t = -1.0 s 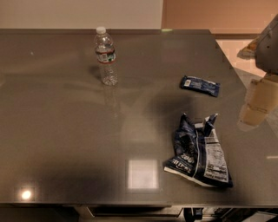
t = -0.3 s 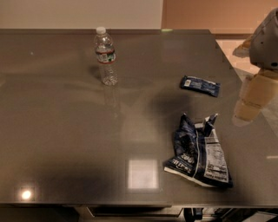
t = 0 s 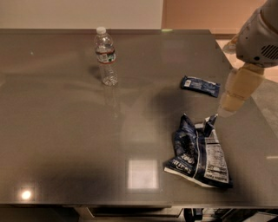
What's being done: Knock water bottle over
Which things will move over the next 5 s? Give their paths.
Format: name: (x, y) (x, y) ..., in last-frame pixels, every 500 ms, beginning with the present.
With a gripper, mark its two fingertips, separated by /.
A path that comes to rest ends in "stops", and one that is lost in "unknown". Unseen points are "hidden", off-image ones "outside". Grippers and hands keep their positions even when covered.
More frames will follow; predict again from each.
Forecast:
clear plastic water bottle: (106, 57) (106, 57) (106, 57) (106, 57) (106, 57) (106, 57) (106, 57) (106, 57) (106, 57) (112, 54) (120, 49)
robot gripper: (224, 114)/(224, 49) (194, 95)/(203, 41) (165, 78)/(181, 32) (144, 69)/(156, 32) (126, 64)/(139, 33) (113, 66)/(123, 37) (101, 67)/(111, 39) (97, 65)/(106, 41) (98, 58)/(103, 46) (103, 54)/(108, 43) (111, 50)/(114, 38)

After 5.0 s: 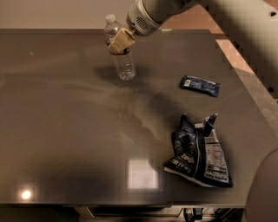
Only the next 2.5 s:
clear plastic water bottle: (120, 49) (125, 59) (131, 69) (134, 76) (132, 79) (131, 81)
robot gripper: (111, 50)/(114, 38) (117, 61)/(120, 48) (124, 73)/(127, 59) (128, 82)/(130, 68) (128, 86)/(128, 72) (128, 89)/(127, 74)

